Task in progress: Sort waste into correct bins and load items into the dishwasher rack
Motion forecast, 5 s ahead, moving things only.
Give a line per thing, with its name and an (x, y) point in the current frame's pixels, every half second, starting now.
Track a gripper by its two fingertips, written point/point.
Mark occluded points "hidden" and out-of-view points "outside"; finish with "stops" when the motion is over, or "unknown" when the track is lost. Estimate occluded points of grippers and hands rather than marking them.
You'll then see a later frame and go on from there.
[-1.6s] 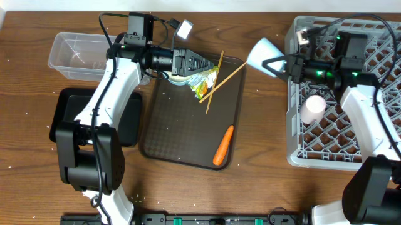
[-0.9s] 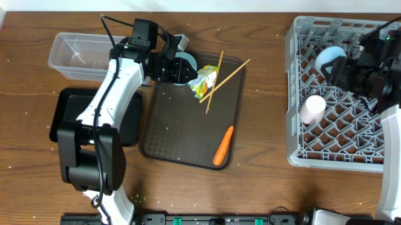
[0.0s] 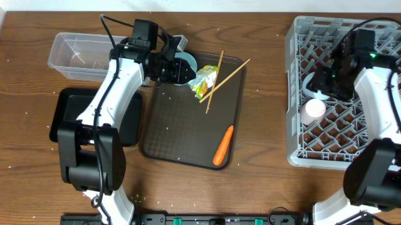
light blue cup: (316, 86) (315, 86) (315, 85) (316, 79) (317, 76) (317, 74) (317, 72) stops
pale pink cup: (313, 111) (313, 112) (312, 110) (310, 104) (309, 101) stops
robot's left gripper: (187, 75)/(195, 76) (187, 75)/(195, 76) (187, 75)/(195, 76) (187, 75)/(195, 76) (187, 75)/(195, 76) (190, 77)/(197, 78) (192, 78)/(200, 80) (191, 80)/(199, 81) (191, 80)/(199, 82) (190, 80)/(198, 82) (200, 73)/(211, 78)
robot's right gripper: (310, 87)/(326, 92) (305, 71)/(334, 81) (317, 80)/(325, 82) (313, 90)/(316, 91) (316, 62)/(331, 65) (304, 59)/(324, 63) (294, 64)/(313, 69) (301, 66)/(321, 70) (305, 71)/(319, 75) (296, 69)/(311, 72) (264, 66)/(281, 66)

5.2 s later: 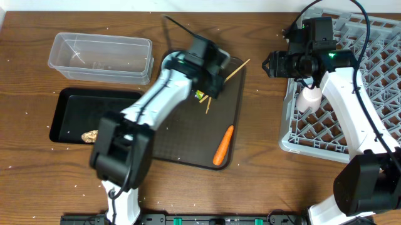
wooden chopstick: (225, 81) (225, 81) (225, 82) (225, 81) (252, 74) (297, 63) (344, 96) (359, 100) (351, 104) (337, 109) (334, 109)
crumpled foil wrapper: (204, 83) (202, 82) (197, 89) stops
robot's left gripper: (212, 82)/(223, 89) (191, 80)/(204, 85) (177, 73)/(192, 77) (177, 75)/(191, 79) (177, 76)/(191, 80) (176, 77)/(191, 81) (176, 77)/(191, 81) (176, 77)/(191, 81) (176, 77)/(191, 81) (176, 77)/(191, 81) (178, 71)/(193, 75)
robot's right gripper: (265, 65)/(283, 66) (255, 59)/(269, 60) (219, 81)/(229, 83) (221, 81)/(227, 84) (225, 83)/(225, 83) (277, 57)/(277, 57) (344, 90)/(344, 90) (364, 98)/(364, 98) (346, 85)/(382, 96) (329, 83)/(363, 93) (279, 55)/(302, 57)

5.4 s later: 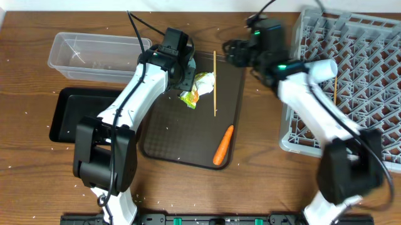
wooden chopstick: (215, 84) (215, 84) (218, 83) (243, 80) (267, 77) (310, 89) (344, 109) (325, 117) stops
robot's left gripper: (175, 79)/(189, 83) (167, 81)/(182, 84) (167, 81)/(182, 84) (167, 81)/(181, 84) (167, 81)/(182, 84) (167, 80)/(182, 83) (167, 78)/(182, 81) (168, 76)/(183, 80) (171, 59)/(192, 67) (182, 59)/(200, 70) (185, 71)/(195, 77)
robot's right gripper: (223, 47)/(242, 49) (214, 60)/(227, 66) (209, 59)/(216, 63) (209, 64)/(209, 64) (235, 48)/(235, 48) (315, 60)/(315, 60) (348, 74)/(348, 74) (332, 82)/(342, 82) (317, 56)/(342, 53) (291, 62)/(315, 57) (291, 67)/(314, 62)

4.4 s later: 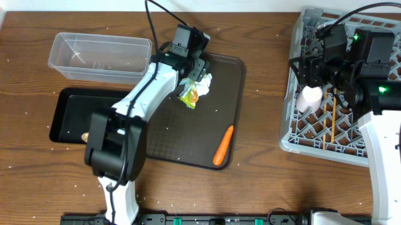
light blue bowl: (179, 67) hidden hidden hidden (164, 82) (127, 100) (111, 102) (97, 104) (95, 103) (96, 102) (98, 104)
white rice: hidden hidden hidden hidden hidden (127, 104) (107, 117) (92, 128) (96, 127) stops
robot's left gripper: (182, 56)/(201, 68) (185, 69)/(196, 75) (187, 74)/(193, 77) (188, 72)/(189, 73) (176, 79)/(177, 80) (143, 91)/(144, 90) (112, 95)/(112, 94) (91, 93)/(91, 93) (89, 92)/(89, 91) (92, 91)/(92, 90) (93, 90)/(93, 89)
robot's right gripper: (291, 62)/(315, 56) (291, 67)/(314, 62) (291, 67)/(314, 62) (291, 67)/(314, 62) (293, 70)/(317, 65) (294, 70)/(318, 65) (294, 72)/(318, 67) (294, 72)/(318, 68) stops

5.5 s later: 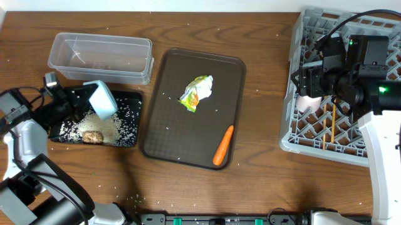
light blue bowl: (101, 100) (104, 91) (113, 92) (111, 91) (113, 85) hidden (198, 116) (197, 117) (196, 117) (201, 108) (273, 72)
robot's left gripper: (98, 86)/(97, 85) (100, 77)/(100, 77) (115, 81)/(115, 81) (126, 82)/(127, 82) (141, 76)/(142, 76) (198, 104)/(199, 104) (192, 109)/(212, 116) (141, 80)/(169, 80) (133, 88)/(160, 86) (135, 90)/(162, 88) (134, 91)/(165, 88)
robot's right gripper: (293, 76)/(318, 72) (293, 77)/(318, 72) (294, 79)/(318, 75) (294, 81)/(320, 77) (294, 80)/(320, 77) (294, 82)/(320, 78) (283, 76)/(306, 72) (223, 90)/(239, 85) (207, 112)/(212, 112) (214, 107)/(214, 107) (291, 68)/(291, 68)

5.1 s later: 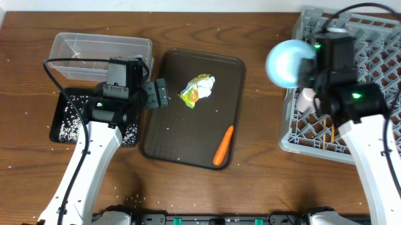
light blue bowl: (291, 64) (373, 55) hidden (390, 76) hidden (399, 77) (398, 78) (397, 77) (396, 71) (395, 65) (386, 50)
robot's right gripper: (314, 64)/(314, 64) outside outside (384, 67)/(390, 68) (350, 77)/(368, 88) outside outside outside outside outside outside

